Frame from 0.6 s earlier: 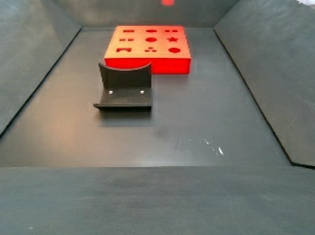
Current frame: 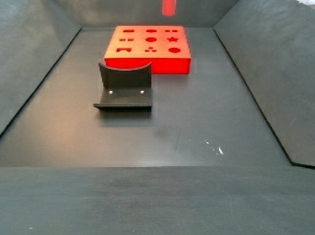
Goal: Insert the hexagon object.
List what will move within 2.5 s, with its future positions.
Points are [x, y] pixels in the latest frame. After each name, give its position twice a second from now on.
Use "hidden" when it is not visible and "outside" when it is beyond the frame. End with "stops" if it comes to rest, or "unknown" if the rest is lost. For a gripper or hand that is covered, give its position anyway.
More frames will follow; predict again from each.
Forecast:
red hexagonal peg: [169, 7] [170, 13] [170, 19] [176, 21] [176, 23] [177, 26]

